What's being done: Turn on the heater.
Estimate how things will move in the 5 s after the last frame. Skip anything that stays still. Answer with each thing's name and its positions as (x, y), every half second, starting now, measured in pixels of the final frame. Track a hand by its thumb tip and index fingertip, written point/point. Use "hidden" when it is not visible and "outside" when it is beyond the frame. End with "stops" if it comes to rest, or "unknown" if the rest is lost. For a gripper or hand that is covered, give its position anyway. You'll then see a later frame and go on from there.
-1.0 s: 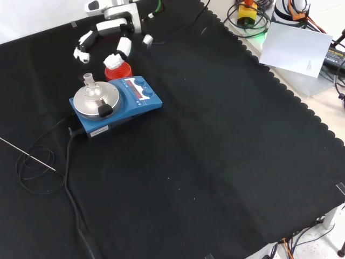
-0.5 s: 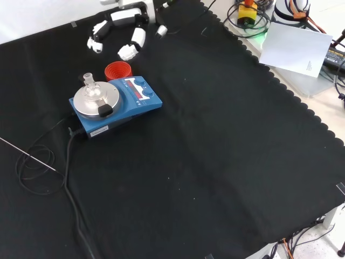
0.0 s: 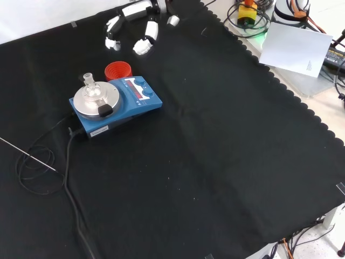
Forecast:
white robot hand: (139, 49)/(109, 45) (150, 50)/(114, 50) (162, 53)/(128, 58) (167, 55)/(136, 64) (169, 58)/(142, 71) (171, 63)/(145, 77) (173, 67)/(148, 83) (171, 69)/(147, 85) (169, 71)/(145, 87) stops

